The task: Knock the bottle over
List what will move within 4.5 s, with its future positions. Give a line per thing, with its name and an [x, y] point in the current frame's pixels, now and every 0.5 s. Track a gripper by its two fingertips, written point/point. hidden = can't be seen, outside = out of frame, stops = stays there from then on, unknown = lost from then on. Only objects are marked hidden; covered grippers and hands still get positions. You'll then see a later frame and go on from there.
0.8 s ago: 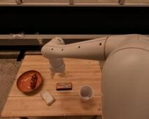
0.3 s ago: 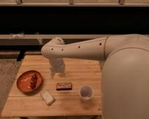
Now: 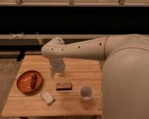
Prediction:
small white bottle: [60, 67] [60, 67] [60, 67] [60, 67] [60, 67] [60, 67] [60, 67] [61, 67] [63, 68] [69, 69]
robot's right gripper: [52, 78]/[67, 76] [52, 78]/[67, 76] [52, 78]/[67, 76] [52, 77]/[67, 75] [52, 69]/[65, 67] [53, 64]/[66, 62] [51, 60]/[64, 59] [54, 61]/[67, 61] [61, 63]/[74, 64] [64, 64]/[76, 65]

